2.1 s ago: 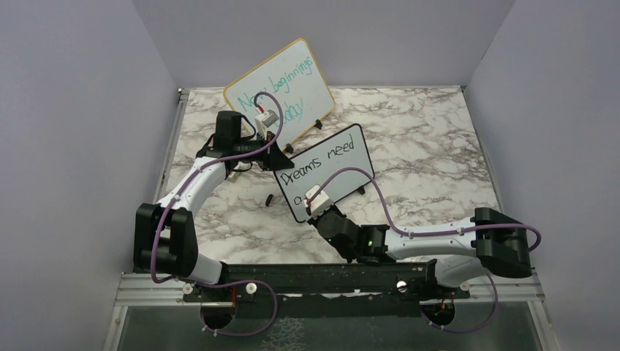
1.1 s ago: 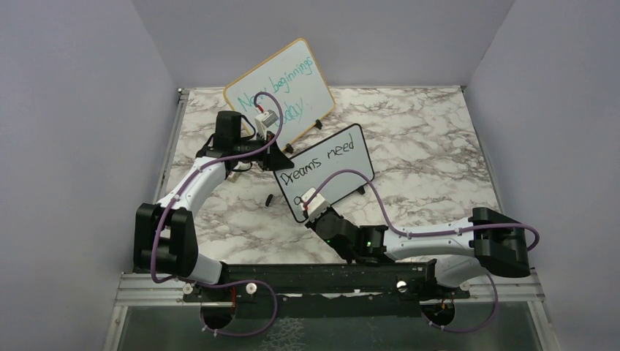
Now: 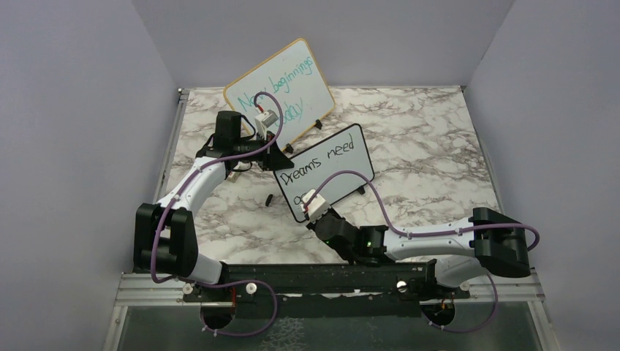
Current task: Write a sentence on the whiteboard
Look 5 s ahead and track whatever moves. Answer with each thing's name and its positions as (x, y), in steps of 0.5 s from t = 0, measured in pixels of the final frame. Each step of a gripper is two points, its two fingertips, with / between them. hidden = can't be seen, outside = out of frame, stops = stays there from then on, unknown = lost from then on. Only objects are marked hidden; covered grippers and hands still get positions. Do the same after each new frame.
robot's right gripper: (315, 210)/(317, 208) (318, 208)/(320, 206) (321, 202)/(323, 200) (319, 204)/(322, 202) (319, 203)/(321, 201) (322, 199)/(324, 197) (322, 198)/(324, 196) (320, 198)/(323, 196) (319, 198)/(322, 196) (321, 202)/(324, 200) (323, 204)/(325, 202)

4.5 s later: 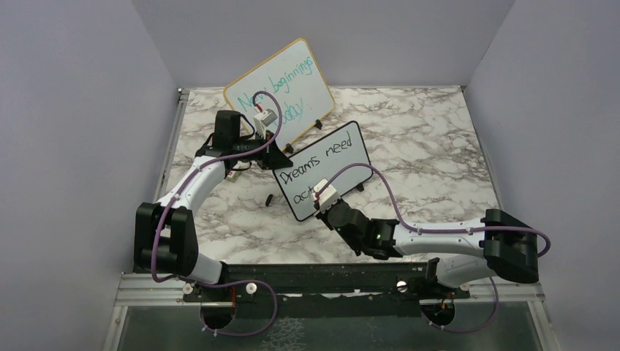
whiteboard marker: (320, 203) (321, 205) (321, 204) (324, 201) (326, 197) (325, 196) (324, 197) (325, 197) (326, 198) (328, 197) (331, 197)

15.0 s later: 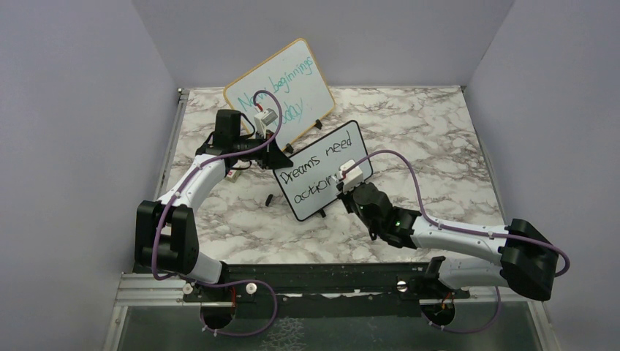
whiteboard marker: (341, 184) (342, 184) (342, 186) (347, 184) (355, 179) stops
robot's right gripper: (341, 186)/(343, 184) (341, 187)/(344, 185) (343, 190)/(345, 188) (344, 190)/(346, 189) (352, 180)/(355, 179) (347, 182)/(350, 181) (347, 182)/(350, 181) (349, 188)/(351, 186) (348, 187)/(351, 185) (349, 182)/(352, 181) (351, 182)/(353, 180)

